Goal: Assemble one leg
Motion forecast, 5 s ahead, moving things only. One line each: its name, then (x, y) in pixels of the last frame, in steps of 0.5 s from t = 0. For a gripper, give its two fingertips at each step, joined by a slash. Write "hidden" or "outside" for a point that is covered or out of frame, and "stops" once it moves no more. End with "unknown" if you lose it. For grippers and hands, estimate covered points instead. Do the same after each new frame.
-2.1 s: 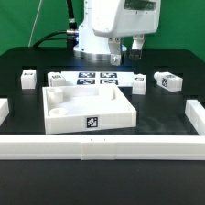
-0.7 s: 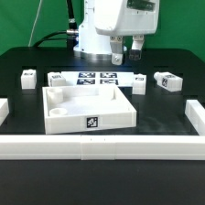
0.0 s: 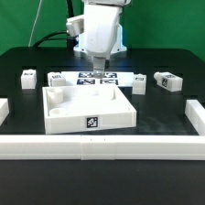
white square tabletop: (88, 108) (88, 108) (88, 108) (88, 108) (88, 108) (87, 108) (86, 108) (102, 109) (137, 113) (153, 117) (155, 120)
robot gripper: (99, 78)/(102, 69) (97, 80)/(98, 70) (97, 85)/(93, 73) (89, 89)/(85, 77) (87, 95)/(84, 83) (85, 98)/(83, 89) (85, 96)/(84, 93) (101, 97)/(101, 94) (135, 101)/(134, 97) (148, 104)/(146, 100) (150, 108)/(148, 104)

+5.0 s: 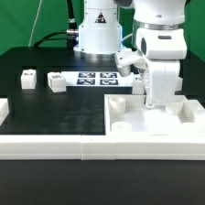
robot gripper: (150, 108)/(148, 104) (151, 112)/(147, 102) (152, 112)/(146, 96) (150, 99)/(147, 85) (147, 93)/(153, 81) (145, 88)/(161, 77) (147, 83)/(176, 79) (150, 81)/(178, 77) (156, 76)/(182, 71) (154, 79)/(179, 75) (154, 82)/(176, 78)

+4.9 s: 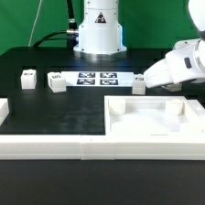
white table leg: (169, 81) (167, 82) (167, 82) (166, 69) (169, 63) (175, 68) (182, 68) (182, 67) (181, 65) (184, 61) (183, 61)
robot gripper: (153, 82)/(177, 77) (159, 82)/(171, 79) (159, 82)/(171, 79) (160, 70)/(171, 67) (164, 65)/(174, 61) (169, 68)/(180, 64) (175, 67)/(189, 65) (175, 66)/(189, 63) (174, 62)/(188, 60) (176, 58)/(191, 56) (175, 57)/(191, 55)

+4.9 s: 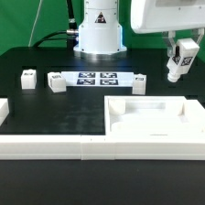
white table leg: (183, 59) (184, 66) (185, 72) (190, 78) (196, 84) (201, 91) (199, 97) (196, 100) (194, 101) (193, 103) (191, 104)
robot gripper: (175, 56)/(190, 54) (175, 61)/(192, 60) (176, 66)/(193, 65) (181, 73)/(197, 71) (187, 79)/(201, 77) (193, 85)/(203, 83) (192, 91)/(203, 89) (188, 94)/(203, 92) (185, 96)/(203, 93) (181, 98)/(203, 95) (178, 100)/(203, 97)

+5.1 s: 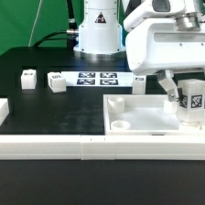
white square tabletop: (154, 119) (154, 119) (154, 119) (154, 119) (153, 117) (152, 115) (152, 115) (153, 115) (154, 118) stops
robot gripper: (177, 101)/(203, 97) (180, 99)/(203, 95) (182, 97)/(202, 92) (184, 95)/(201, 90) (187, 95)/(201, 89) (190, 94)/(201, 88) (184, 94)/(202, 90) (177, 91)/(202, 92) (180, 89)/(202, 96) (183, 88)/(202, 97) (174, 90)/(203, 99)

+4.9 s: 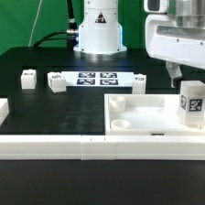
robot gripper: (176, 88)/(203, 100) (169, 95)/(203, 96) (173, 98)/(203, 94) (182, 98)/(203, 95) (180, 98)/(203, 97) (179, 95)/(202, 101) (183, 93)/(197, 104) (182, 92)/(200, 106) (175, 95)/(203, 102) (172, 99)/(203, 98) (173, 101)/(203, 96)

